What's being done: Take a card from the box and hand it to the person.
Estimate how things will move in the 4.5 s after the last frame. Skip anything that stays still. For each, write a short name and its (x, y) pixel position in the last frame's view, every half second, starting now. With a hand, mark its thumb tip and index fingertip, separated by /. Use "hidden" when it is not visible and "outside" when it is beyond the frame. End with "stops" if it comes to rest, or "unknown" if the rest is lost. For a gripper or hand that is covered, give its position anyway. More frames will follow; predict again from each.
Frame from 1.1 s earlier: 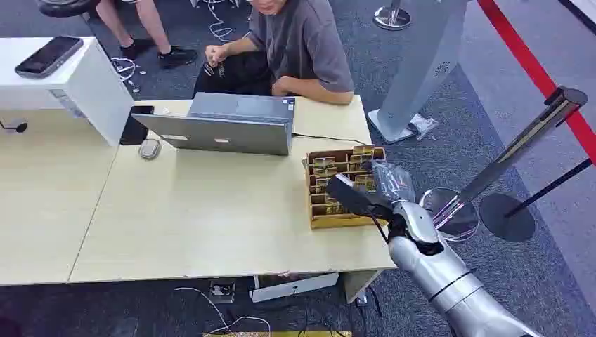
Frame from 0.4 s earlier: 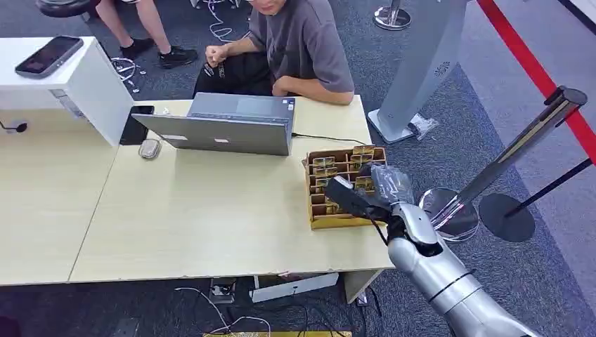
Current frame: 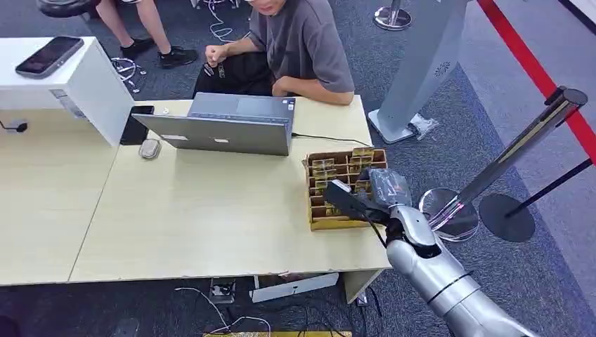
small yellow card: (363, 187) (361, 190) (361, 191) (379, 166) (384, 138) (387, 108) (386, 87) (377, 97) (368, 108) (360, 116)
five-fingered robot hand: (360, 193)/(362, 177) (359, 194)/(360, 182) (359, 194)/(360, 182) (375, 170)/(378, 158) (381, 143)/(386, 129) (385, 115)/(390, 98) (389, 95)/(396, 74) (392, 109)/(404, 75) (395, 122)/(413, 76) (398, 133)/(420, 76)
human hand on the left: (212, 63)/(216, 64) (212, 63)/(216, 64) (213, 63)/(217, 64) (213, 63)/(217, 63) (217, 62)/(219, 63) (222, 60)/(221, 63) (225, 60)/(223, 63) stops
human hand on the right: (274, 89)/(277, 96) (274, 89)/(277, 96) (272, 88)/(277, 96) (269, 86)/(273, 94) (305, 84)/(307, 95) (351, 83)/(350, 97) (387, 84)/(382, 100) (381, 94)/(372, 109) (374, 104)/(362, 118) (369, 112)/(354, 126)

